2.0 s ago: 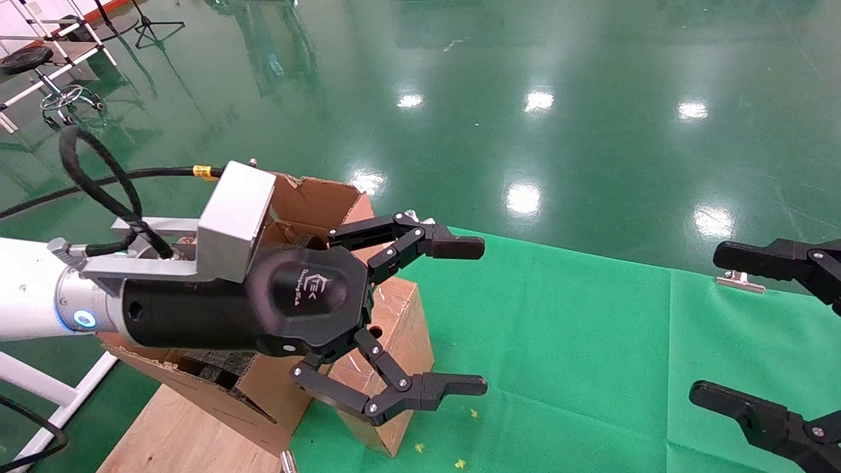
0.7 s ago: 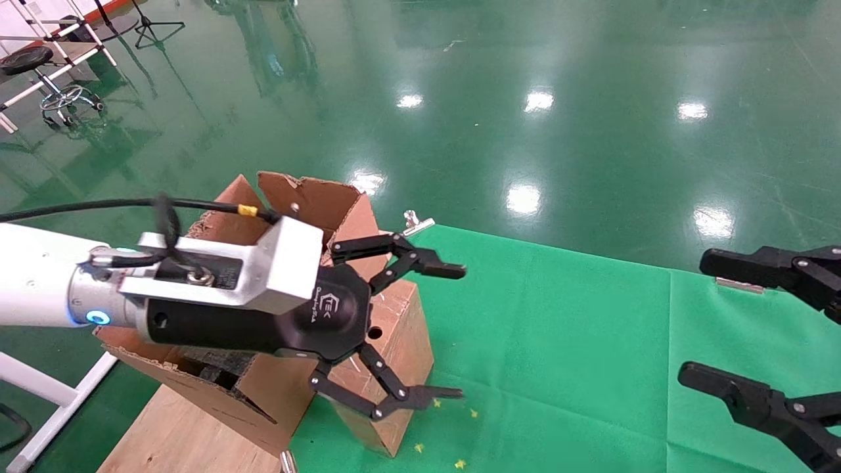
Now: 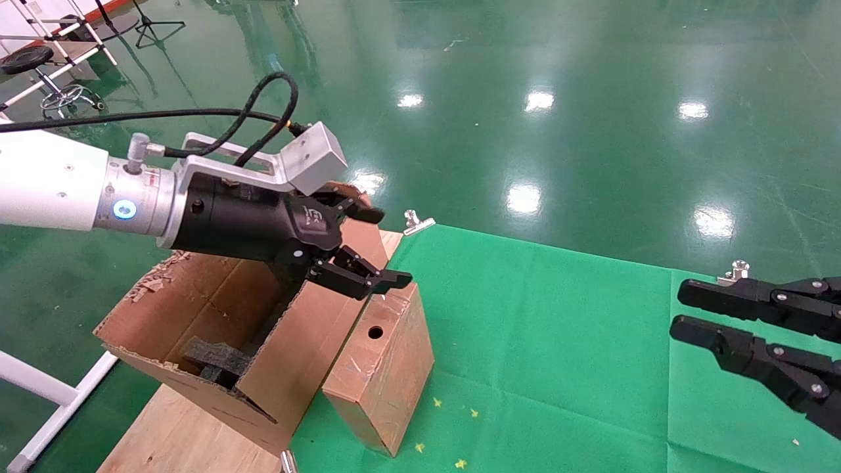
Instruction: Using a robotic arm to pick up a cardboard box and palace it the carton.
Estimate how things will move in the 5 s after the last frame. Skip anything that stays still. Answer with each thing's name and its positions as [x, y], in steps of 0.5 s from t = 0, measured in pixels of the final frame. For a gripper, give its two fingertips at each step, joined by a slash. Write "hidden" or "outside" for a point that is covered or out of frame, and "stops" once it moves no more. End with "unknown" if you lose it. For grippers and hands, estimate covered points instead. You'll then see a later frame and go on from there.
small taped cardboard box: [378, 364] [378, 364] [378, 364] [378, 364] [378, 364] [378, 364] [372, 364] [330, 285] [278, 187] [207, 198] [186, 241]
robot's left gripper: [409, 283]/[391, 231] [398, 303]/[372, 262] [400, 335]/[373, 295] [405, 350]/[380, 306] [405, 347]/[382, 302] [406, 346]/[383, 304] [405, 338]/[389, 309] [394, 272]/[385, 258] [303, 134]/[295, 124] [218, 164]/[208, 154] [194, 193]/[184, 184]
robot's right gripper: [811, 369]/[818, 326] [810, 352]/[812, 340] [810, 349]/[811, 343] [810, 349]/[811, 343] [810, 349]/[811, 342] [810, 361]/[815, 332] [821, 395]/[834, 310] outside outside stops

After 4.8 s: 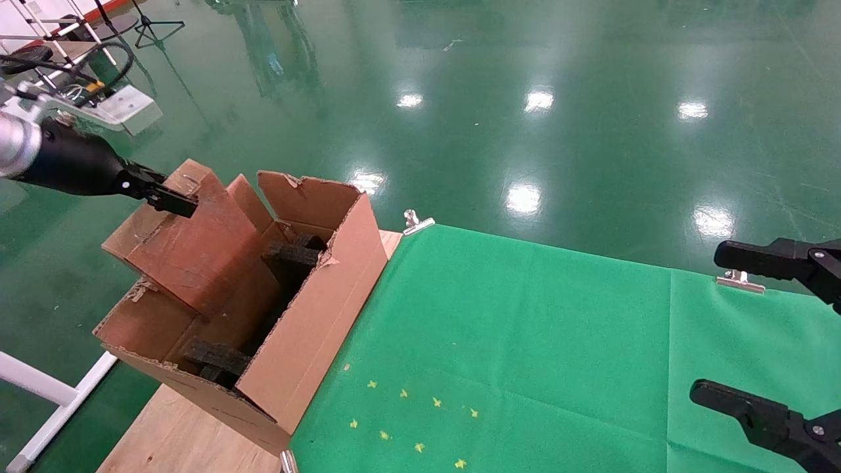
small taped cardboard box: [185, 238] [188, 246] [206, 274] [219, 294] [223, 300] [227, 305] [234, 311] [246, 317] [257, 322] stops
robot's left gripper: [201, 189]/[191, 180] [199, 209]/[189, 201] [218, 247]/[209, 240] [223, 275]/[215, 268] [232, 297]/[224, 290] [238, 298]/[230, 292] [240, 302]/[226, 291] [250, 269]/[225, 250] [262, 227]/[233, 201] [283, 225]/[256, 196] [347, 231]/[324, 195]

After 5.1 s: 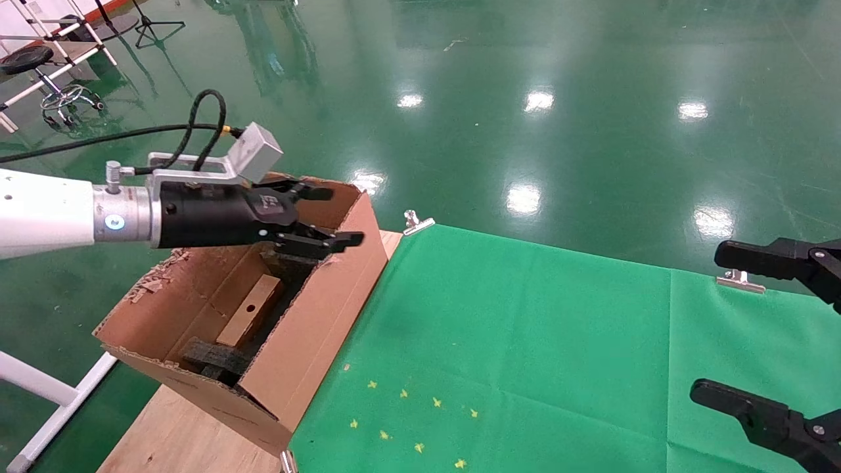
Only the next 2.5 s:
robot's left gripper: [359, 233]/[338, 195] [416, 257]/[400, 204] [462, 314]/[454, 230] [480, 389]/[483, 267] [480, 382]/[481, 263] [479, 377]/[479, 261]

